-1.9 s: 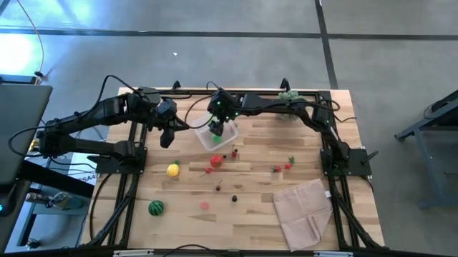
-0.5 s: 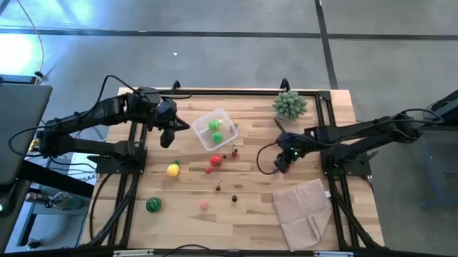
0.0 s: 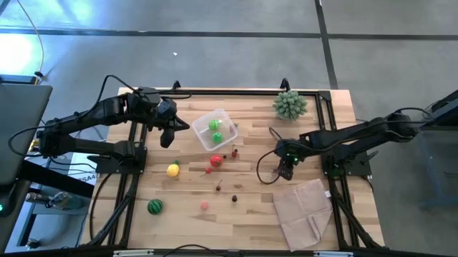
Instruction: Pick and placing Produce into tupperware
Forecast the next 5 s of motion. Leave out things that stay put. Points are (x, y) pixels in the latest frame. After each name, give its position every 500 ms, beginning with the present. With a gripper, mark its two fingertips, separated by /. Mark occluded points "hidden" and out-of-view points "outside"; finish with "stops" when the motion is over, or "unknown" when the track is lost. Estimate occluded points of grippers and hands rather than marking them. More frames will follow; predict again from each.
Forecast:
dark red berry: (277, 169) (277, 169) (277, 169) (275, 167) (263, 155) (251, 144) (231, 118) hidden hidden hidden hidden
robot's right gripper: (277, 169)/(280, 162) (278, 172)/(279, 165) (275, 173)/(275, 166) (275, 173)/(276, 166) (274, 172)/(275, 167) (252, 152)/(253, 146) (227, 113)/(229, 107) (218, 126)/(219, 121) (219, 130)/(221, 126) (219, 131)/(221, 125) (219, 126)/(221, 119)

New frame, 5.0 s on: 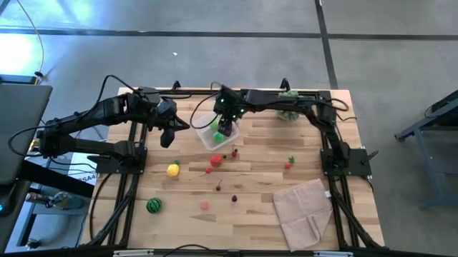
robot's right gripper: (219, 126)/(221, 119) (238, 121)/(240, 116) (262, 138)/(267, 135) (286, 161)/(292, 161) (287, 166)/(293, 167) (283, 166)/(293, 168) (281, 164)/(290, 166) (282, 164)/(292, 166) (283, 165)/(290, 166) (283, 164)/(288, 165) (268, 149)/(273, 149)

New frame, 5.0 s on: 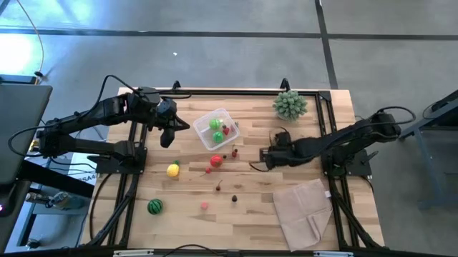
red radish with green leaves: hidden (233, 109) hidden hidden hidden hidden (218, 130) (218, 130) (218, 130) hidden (218, 130)
robot's right gripper: (268, 149)/(273, 149) (243, 115)/(246, 113) (221, 124)/(224, 121) (220, 129)/(222, 125) (220, 129)/(222, 125) (219, 130)/(222, 124) (219, 121)/(222, 115) (225, 121)/(228, 114) (227, 131)/(230, 124) (215, 144)/(218, 137) (218, 149)/(219, 140)

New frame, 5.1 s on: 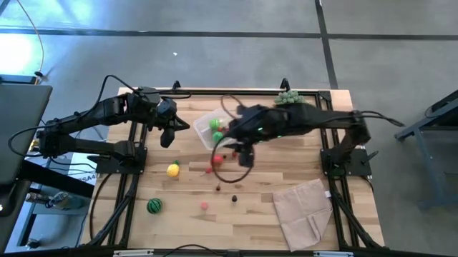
blackberry: (234, 198) (234, 198) (234, 198) (234, 198) (234, 198) (234, 198) (234, 198) (234, 198) (233, 197) (233, 195) (227, 173)
robot's right gripper: (226, 146)/(226, 138) (256, 151)/(256, 143) (257, 182)/(256, 175) (246, 194)/(243, 187) (235, 200)/(232, 193) (237, 204)/(232, 194) (236, 204)/(232, 194) (235, 204)/(231, 196) (235, 202)/(232, 197) (234, 201)/(232, 196) (225, 178)/(224, 172)

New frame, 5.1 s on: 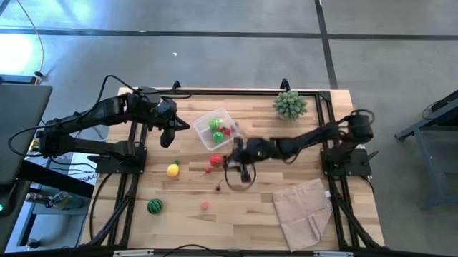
blackberry: (225, 166) (221, 126) hidden hidden hidden (224, 134) stops
robot's right gripper: (223, 167)/(222, 161) (219, 124)/(220, 119) (220, 131)/(222, 126) (222, 132)/(224, 128) (221, 131)/(224, 126) (219, 125)/(221, 119) (237, 143)/(240, 137) (238, 150)/(242, 145) (233, 158)/(237, 152) (231, 160)/(236, 154) (228, 159)/(233, 153)

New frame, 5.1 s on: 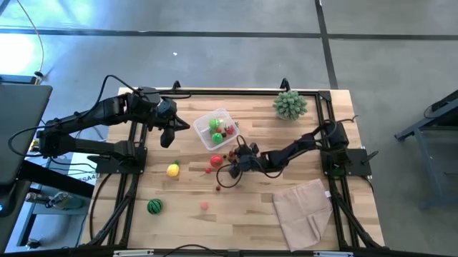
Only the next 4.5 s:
dark red cherry with stem: (231, 153) (231, 153) (232, 152) (233, 152) (232, 154) (229, 137) hidden hidden hidden hidden
robot's right gripper: (228, 158)/(233, 153) (229, 154)/(234, 149) (230, 153)/(233, 150) (230, 153)/(232, 151) (228, 156)/(230, 154) (227, 138)/(229, 135) (223, 125)/(225, 123) (217, 129)/(219, 127) (219, 132)/(222, 128) (216, 128)/(219, 124)

